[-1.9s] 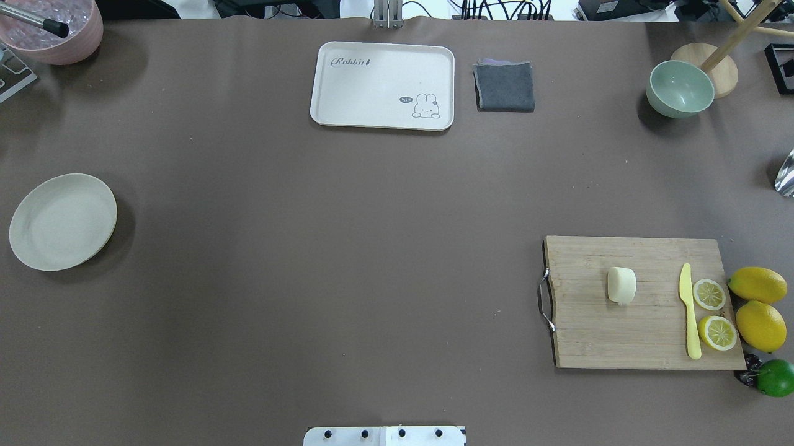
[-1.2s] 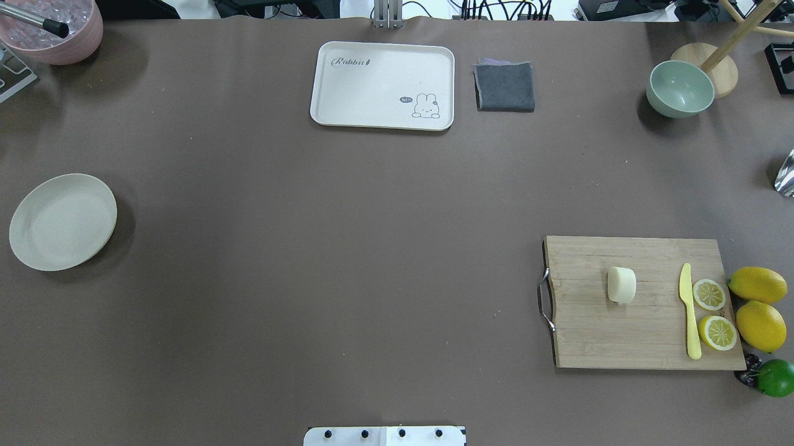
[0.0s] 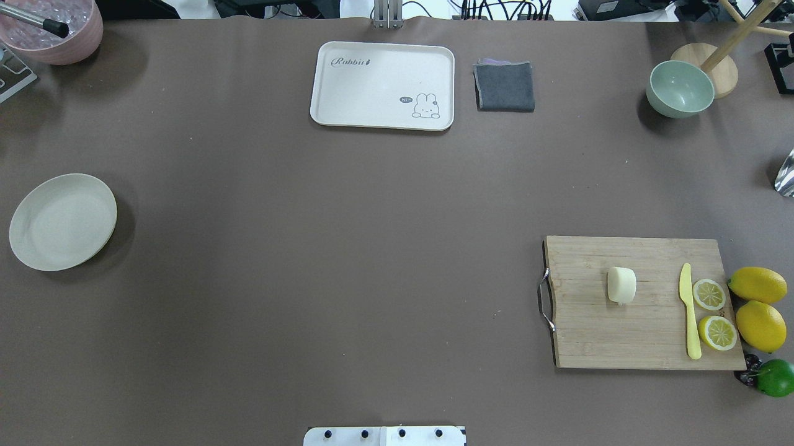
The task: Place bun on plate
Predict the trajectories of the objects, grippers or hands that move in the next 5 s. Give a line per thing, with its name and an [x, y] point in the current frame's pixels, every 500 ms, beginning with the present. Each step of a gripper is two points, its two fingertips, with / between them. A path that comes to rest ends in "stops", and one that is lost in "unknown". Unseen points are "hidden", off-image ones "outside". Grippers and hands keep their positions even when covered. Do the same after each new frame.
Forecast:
round cream plate: [63, 222] [63, 222] [63, 222] [63, 222] [63, 222] [63, 222] [63, 222] [68, 222] [80, 211] [113, 154] [178, 129]
robot's left gripper: outside outside outside outside outside/[29, 189] [9, 189]/[32, 201] [23, 195]/[41, 205] [34, 201]/[37, 203] [44, 190]/[45, 191] [67, 138]/[68, 138] [146, 113]/[147, 113]
robot's right gripper: [782, 62]/outside [750, 74]/outside [713, 86]/[761, 78] [695, 85]/[742, 76] [691, 82]/[739, 71] [693, 82]/[740, 71] [692, 78]/[739, 67] [688, 73]/[737, 64] [689, 73]/[738, 64] [683, 78]/[730, 70] [667, 90]/[713, 81]

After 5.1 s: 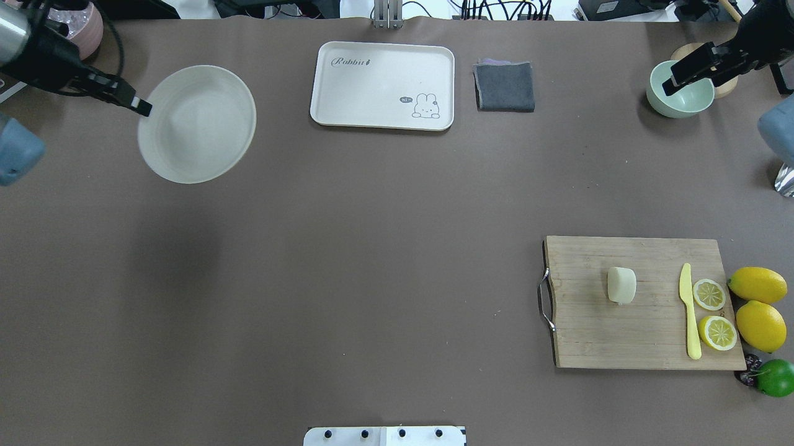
round cream plate: [197, 124] [291, 160] [369, 227] [388, 255] stops
robot's left gripper: [172, 117]/[174, 118] [263, 160]/[265, 160] [316, 217]/[318, 217] [337, 243]/[341, 243] [304, 197]/[340, 202] [229, 120]/[270, 127] [183, 81]/[225, 91] [169, 81]/[212, 91] [157, 81]/[201, 91] [151, 86]/[195, 96] [145, 93]/[189, 103]
robot's right gripper: [662, 93]/[707, 85] [653, 100]/[698, 91] [652, 99]/[696, 90] [652, 100]/[697, 90] [655, 102]/[699, 92] [656, 139]/[699, 130] [647, 206]/[690, 199] [613, 257]/[661, 252] [603, 283]/[653, 279] [608, 289]/[654, 284] [617, 289]/[631, 287]

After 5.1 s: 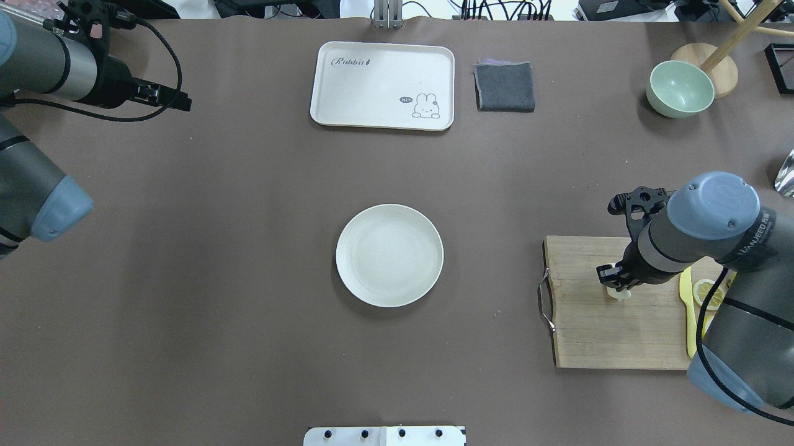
small white bun: [619, 281] [590, 247] [540, 206] [470, 208] [423, 228] [403, 247] [386, 264] [375, 276] stops
robot's left gripper: [145, 94]/[189, 105] [147, 96]/[191, 107] [154, 100]/[197, 110] [168, 107]/[209, 118] [167, 110]/[209, 121] [165, 112]/[207, 123] [168, 113]/[211, 119] [166, 112]/[209, 118] [112, 72]/[158, 76] [3, 29]/[52, 29] outside
robot's right gripper: [617, 286]/[624, 285] [600, 253]/[605, 252] [528, 206]/[532, 205] [460, 211]/[465, 210] [421, 233]/[425, 232] [398, 258]/[406, 255] [381, 267]/[417, 255] [394, 227]/[440, 216] [496, 145]/[541, 138] [621, 85]/[662, 75] [725, 58]/[769, 43]

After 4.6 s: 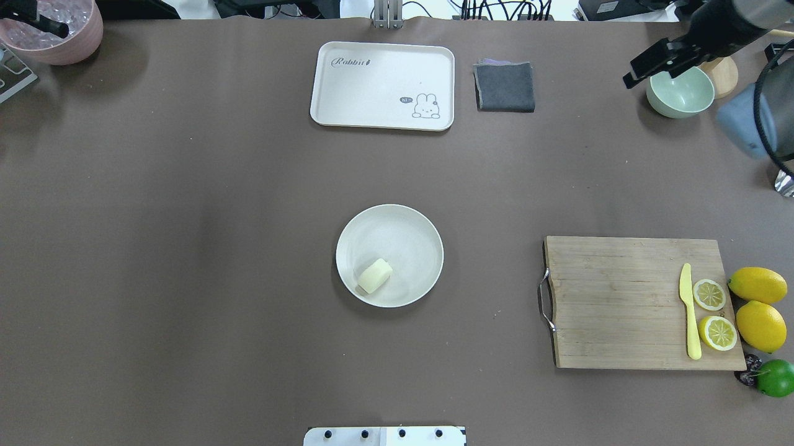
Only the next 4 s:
robot's left gripper: outside/[37, 25] outside outside outside outside outside stops
robot's right gripper: [639, 79]/[681, 68] [740, 55]/[785, 40] outside outside outside outside outside outside outside

